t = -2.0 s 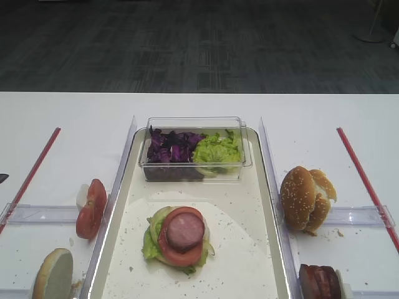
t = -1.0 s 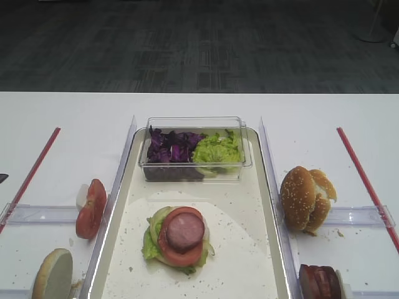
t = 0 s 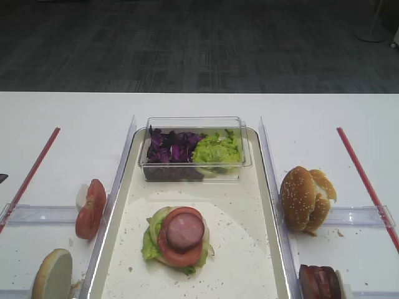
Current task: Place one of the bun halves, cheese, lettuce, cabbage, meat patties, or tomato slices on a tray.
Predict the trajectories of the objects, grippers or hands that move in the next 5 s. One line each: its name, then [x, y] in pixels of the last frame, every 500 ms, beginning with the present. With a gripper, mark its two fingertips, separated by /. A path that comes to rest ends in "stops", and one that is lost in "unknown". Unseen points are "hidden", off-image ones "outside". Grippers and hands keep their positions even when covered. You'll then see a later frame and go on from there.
robot's left gripper: outside [14, 53]/[41, 54] [68, 93]/[91, 95] [78, 124]/[99, 125] [86, 110]/[107, 112] [138, 110]/[157, 115] [167, 119]/[185, 126] [168, 129]/[186, 136] [171, 144]/[187, 151] [171, 155]/[187, 161] [173, 156]/[186, 162]

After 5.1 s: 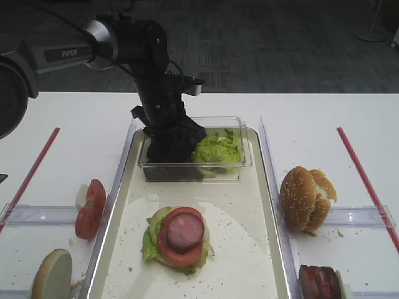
purple cabbage strip: [176, 153] hidden hidden hidden [176, 143] [176, 126] [175, 115] [175, 102] [172, 98] [168, 115] [168, 151]
robot's left gripper: [173, 157]/[185, 162] [176, 159]/[182, 161] [180, 160]/[181, 160] [180, 157]/[182, 158] [183, 131]/[185, 131] [183, 105]/[184, 106] [179, 87]/[181, 87] [178, 82]/[180, 83] [182, 68]/[184, 68] [172, 89]/[174, 90] [170, 106]/[172, 107]

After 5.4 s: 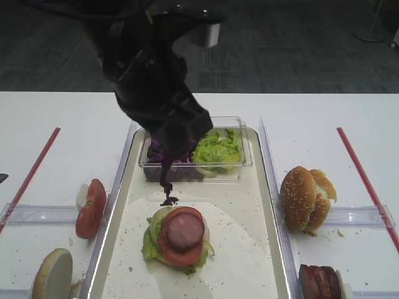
purple cabbage strip: [167, 179] [164, 200] [160, 221] [158, 238] [166, 239] [170, 239] [173, 238] [175, 237] [176, 236] stops
robot's left gripper: [176, 147]/[178, 149] [172, 184]/[175, 185] [174, 195]/[176, 197] [171, 215]/[172, 217] [182, 214]/[183, 216] [186, 217]/[187, 219] [189, 214]/[190, 216] [190, 219]/[192, 221] [188, 215]/[196, 224] [185, 209]/[200, 230] [180, 210]/[197, 234]

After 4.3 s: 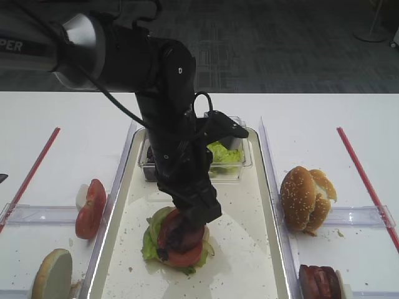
robot's left gripper: [187, 212]/[198, 227] [180, 212]/[197, 235] [199, 174]/[218, 195] [187, 130]/[204, 152] [182, 120]/[201, 142] [139, 104]/[160, 120] [65, 89]/[91, 98] [24, 85]/[52, 92] [27, 87]/[56, 92] [18, 91]/[48, 97] outside/[21, 80]

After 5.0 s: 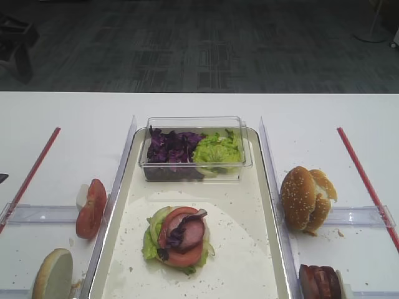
robot's left gripper: outside/[17, 80] outside outside outside stops

